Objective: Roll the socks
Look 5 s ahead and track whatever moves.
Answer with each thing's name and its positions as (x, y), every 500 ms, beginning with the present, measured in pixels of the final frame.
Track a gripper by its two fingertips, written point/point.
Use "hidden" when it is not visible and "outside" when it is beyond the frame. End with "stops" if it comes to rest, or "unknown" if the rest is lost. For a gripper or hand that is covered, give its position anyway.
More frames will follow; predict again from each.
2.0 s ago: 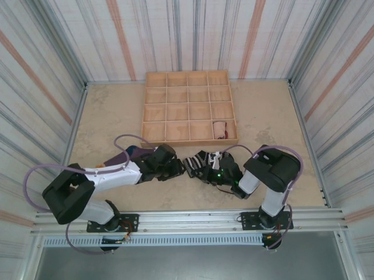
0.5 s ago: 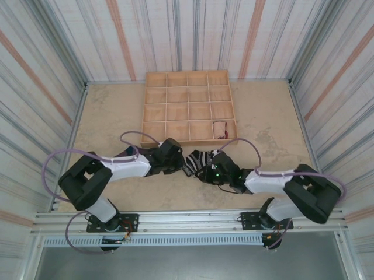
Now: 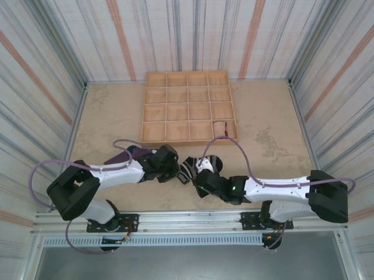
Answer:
black and white striped sock: (199, 167) (198, 168) (198, 167) (201, 163) (201, 162) (202, 160) (203, 160) (203, 159) (198, 164) (196, 166) (194, 168)
robot's left gripper: (177, 172)/(179, 171) (177, 173)/(178, 173) (177, 173)/(178, 172) (165, 174)/(178, 166) (163, 176)/(174, 168) (172, 167)/(182, 163) (177, 163)/(186, 160) (185, 159)/(187, 159) (179, 163)/(180, 163) (174, 170)/(176, 169) (174, 172)/(175, 171)
robot's right gripper: (193, 181)/(202, 177) (177, 188)/(186, 179) (183, 181)/(183, 181) (184, 176)/(185, 176) (190, 172)/(190, 172) (190, 170)/(190, 170) (190, 170)/(190, 170) (191, 169)/(191, 170) (196, 174)/(203, 174) (183, 186)/(193, 177) (175, 185)/(182, 177)

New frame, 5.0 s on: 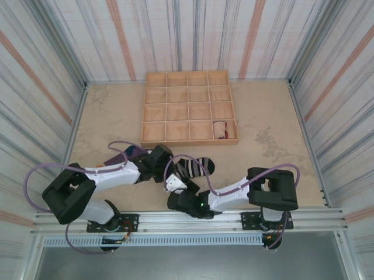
black and white striped sock: (194, 168) (194, 166) (195, 163) (195, 162) (197, 161) (200, 161) (201, 161) (197, 164) (194, 167) (194, 171) (194, 171)
robot's left gripper: (174, 172)/(175, 171) (171, 173)/(175, 170) (162, 176)/(174, 168) (163, 176)/(174, 169) (172, 167)/(182, 162) (179, 162)/(187, 159) (185, 159)/(191, 157) (189, 157)/(191, 156) (179, 167)/(180, 166) (178, 172)/(179, 171) (177, 172)/(178, 171)
robot's right gripper: (175, 185)/(182, 177) (179, 179)/(180, 178) (182, 174)/(183, 174) (186, 170)/(186, 170) (191, 168)/(192, 169) (193, 168)/(193, 168) (196, 167)/(196, 168) (197, 166)/(201, 168) (190, 174)/(201, 169) (184, 182)/(193, 175) (185, 178)/(186, 177)

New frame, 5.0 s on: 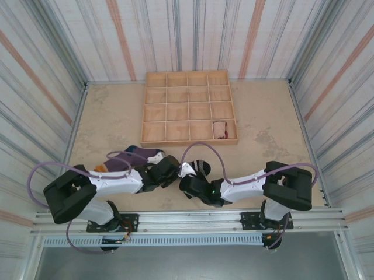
black and white striped sock: (194, 171) (191, 173) (189, 174) (189, 174) (188, 174) (185, 169) (183, 164) (182, 160) (187, 160) stops
robot's left gripper: (177, 172)/(178, 171) (163, 174)/(175, 168) (177, 169)/(186, 169) (188, 168)/(194, 169) (194, 169)/(194, 169) (184, 163)/(184, 163) (178, 157)/(180, 157) (169, 152)/(183, 151) (164, 172)/(177, 167) (171, 167)/(180, 162) (178, 162)/(181, 160)
robot's right gripper: (184, 178)/(186, 176) (186, 181)/(187, 180) (187, 183)/(187, 182) (186, 184)/(187, 183) (187, 183)/(187, 182) (190, 178)/(190, 177) (186, 169)/(186, 169) stops

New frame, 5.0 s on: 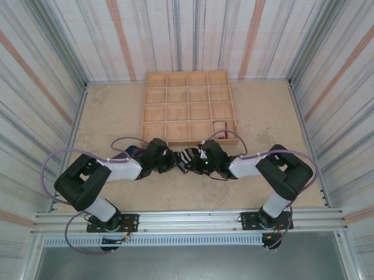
black and white striped sock: (188, 159) (187, 162) (186, 165) (185, 168) (185, 164) (186, 160) (189, 157) (192, 154) (193, 153) (194, 153) (189, 158)
robot's left gripper: (178, 161)/(181, 160) (174, 168)/(177, 167) (175, 172)/(178, 170) (175, 172)/(178, 170) (166, 175)/(178, 169) (165, 172)/(177, 166) (172, 167)/(182, 162) (179, 160)/(188, 156) (185, 156)/(191, 154) (189, 155)/(192, 154) (182, 164)/(184, 163)
robot's right gripper: (186, 167)/(187, 167) (187, 176)/(196, 173) (173, 184)/(182, 175) (177, 179)/(182, 175) (180, 175)/(180, 174) (183, 169)/(184, 169) (190, 161)/(191, 161) (193, 160)/(193, 160) (195, 159)/(195, 159) (197, 159)/(202, 161) (188, 176)/(199, 170)

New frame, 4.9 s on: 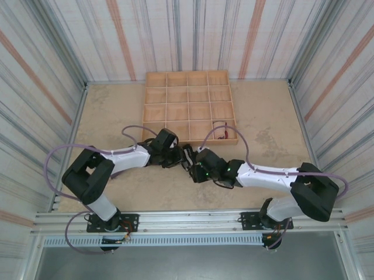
black and white striped sock: (189, 158) (188, 160) (187, 161) (186, 163) (187, 162) (191, 159) (193, 159) (192, 156) (196, 159) (203, 143) (204, 130)
robot's left gripper: (183, 161)/(185, 160) (181, 172)/(183, 171) (173, 175)/(182, 169) (170, 172)/(180, 167) (180, 165)/(187, 162) (187, 161)/(188, 161) (190, 161)/(192, 160) (188, 159)/(192, 158) (180, 160)/(191, 157) (158, 153)/(170, 149) (148, 161)/(161, 156)
robot's right gripper: (191, 173)/(202, 169) (182, 177)/(193, 170) (184, 173)/(186, 172) (188, 168)/(189, 168) (189, 167)/(190, 167) (191, 166)/(199, 168) (192, 162)/(201, 163) (194, 160)/(195, 160) (198, 162)/(199, 162) (206, 146)/(207, 146) (206, 130)/(207, 131)

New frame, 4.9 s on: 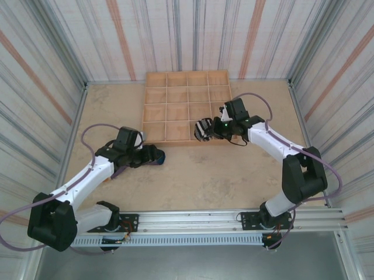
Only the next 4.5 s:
black and white striped sock: (204, 129) (202, 130) (199, 130) stops
purple sock with orange cuff: (129, 160) (129, 160) (129, 160) (129, 160) (129, 160) (130, 160) (131, 160) (171, 163) (184, 166) (185, 166)
robot's left gripper: (149, 160)/(161, 155) (147, 162)/(159, 158) (147, 163)/(160, 159) (143, 164)/(156, 160) (138, 160)/(150, 156) (135, 161)/(147, 158) (142, 162)/(153, 158) (180, 167)/(189, 163) (190, 166)/(202, 162) (159, 165)/(171, 161)
robot's right gripper: (207, 132)/(208, 132) (204, 132)/(205, 133) (198, 133)/(199, 134) (193, 133)/(197, 134) (193, 131)/(205, 133) (195, 129)/(208, 131) (196, 140)/(209, 141) (206, 158)/(219, 160) (214, 163)/(228, 165) (205, 167)/(219, 170)

